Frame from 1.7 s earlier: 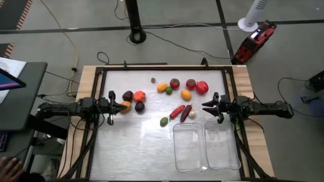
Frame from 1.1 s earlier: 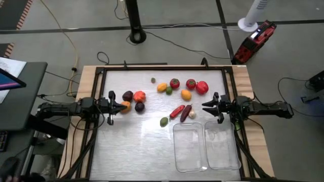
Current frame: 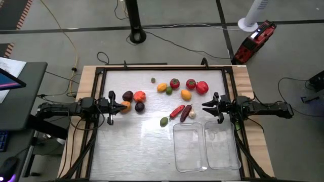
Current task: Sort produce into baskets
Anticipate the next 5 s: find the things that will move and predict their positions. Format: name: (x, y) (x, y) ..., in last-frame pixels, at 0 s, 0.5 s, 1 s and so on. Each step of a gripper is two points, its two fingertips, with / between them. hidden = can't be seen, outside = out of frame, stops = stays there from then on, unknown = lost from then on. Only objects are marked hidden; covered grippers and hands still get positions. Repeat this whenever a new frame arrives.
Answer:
yellow lemon: (186, 95) (186, 95) (186, 95) (186, 95) (186, 95) (186, 95) (186, 95) (186, 95) (186, 94) (187, 97) (187, 118)
robot's left gripper: (128, 108)/(128, 108) (127, 105)/(127, 105) (127, 102)/(127, 102) (127, 102)/(127, 102) (127, 101)/(127, 101) (125, 96)/(125, 96) (130, 91)/(131, 94) (131, 87)/(134, 94) stops
robot's right gripper: (202, 109)/(202, 104) (202, 109)/(202, 104) (202, 108)/(202, 104) (204, 105)/(203, 101) (205, 101)/(204, 97) (201, 99)/(202, 95) (191, 95)/(194, 89) (184, 98)/(188, 91) (183, 97)/(188, 91) (185, 97)/(189, 92) (186, 124)/(187, 116)

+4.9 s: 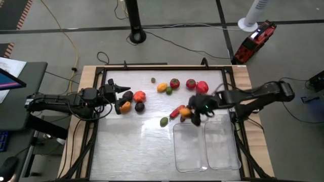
yellow lemon: (186, 112) (185, 142) (184, 158) (184, 161) stops
bright red chili pepper: (177, 112) (177, 112) (177, 112) (176, 112) (176, 111) (176, 111) (176, 108) (185, 110) (206, 122) (219, 135) (220, 136)
robot's right gripper: (184, 117)/(186, 110) (186, 130)/(188, 119) (186, 114)/(190, 106) (179, 113)/(180, 103) (178, 115)/(178, 106) (180, 114)/(179, 106) (181, 110)/(181, 106) (189, 109)/(190, 105) (216, 132)/(218, 128) (221, 133)/(226, 125) (207, 98)/(213, 90)

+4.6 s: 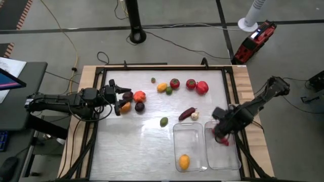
large red pomegranate: (202, 88) (202, 88) (202, 88) (202, 88) (202, 91) (204, 105) (206, 132) (214, 135) (214, 139) stops
robot's right gripper: (217, 125)/(222, 118) (204, 93)/(211, 86) (198, 90)/(206, 81) (198, 91)/(206, 82) (199, 93)/(205, 85) (198, 106)/(204, 98) (205, 136)/(207, 125) (210, 140)/(215, 130) (216, 141)/(225, 132) (200, 116)/(209, 107) (188, 92)/(197, 83)

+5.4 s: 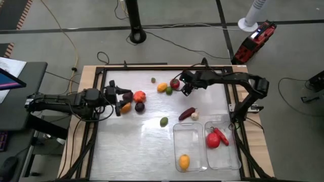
red tomato: hidden hidden hidden (190, 95) (190, 123) (190, 137) (189, 143) (191, 137) stops
red tomato: (175, 83) (175, 83) (175, 83) (175, 83) (175, 83) (175, 83) (175, 83) (175, 83) (175, 84) (177, 89) (181, 112)
robot's right gripper: (187, 87)/(196, 79) (187, 86)/(196, 80) (187, 87)/(195, 82) (187, 96)/(193, 90) (192, 134)/(192, 123) (190, 139)/(192, 127) (177, 106)/(182, 95) (169, 89)/(176, 80) (171, 86)/(179, 79) (172, 89)/(178, 82) (181, 120)/(184, 109)

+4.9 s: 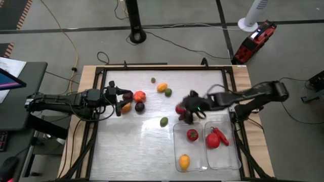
yellow lemon: (184, 162) (184, 162) (184, 162) (184, 162) (184, 159) (187, 147) (193, 148) (191, 149) stops
red tomato: (181, 109) (181, 126) (181, 144) (183, 147) (183, 146) (181, 134) (180, 132) stops
white garlic bulb: (194, 116) hidden hidden hidden (197, 126) (201, 122) (203, 119) stops
robot's right gripper: (178, 113)/(181, 103) (187, 134)/(189, 122) (186, 120)/(189, 110) (190, 117)/(191, 107) (189, 118)/(189, 110) (186, 114)/(187, 107) (182, 110)/(183, 103) (164, 99)/(168, 89) (165, 96)/(170, 87) (168, 95)/(171, 90) (181, 113)/(182, 106)

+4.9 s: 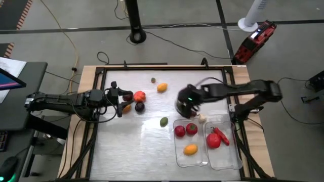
yellow lemon: (190, 150) (191, 151) (192, 156) stops
dark green lime: hidden (191, 130) (196, 145) (197, 148) stops
oval green fruit: (164, 122) (164, 122) (164, 122) (164, 122) (164, 122) (164, 121) (165, 120) (165, 118) (166, 115) (171, 124) (181, 133)
robot's left gripper: (133, 93)/(134, 100) (133, 94)/(135, 101) (141, 100)/(142, 108) (156, 114)/(156, 121) (163, 117)/(165, 124) (165, 113)/(167, 122) (164, 117)/(166, 124) (165, 117)/(167, 122) (167, 114)/(168, 120) (171, 123)/(171, 129) (184, 130)/(184, 137)
robot's right gripper: (178, 107)/(179, 100) (187, 133)/(188, 124) (184, 124)/(187, 114) (183, 109)/(187, 99) (182, 104)/(185, 93) (182, 105)/(185, 94) (182, 105)/(185, 94) (183, 105)/(186, 94) (184, 104)/(187, 93) (191, 99)/(196, 89) (193, 100)/(198, 89)

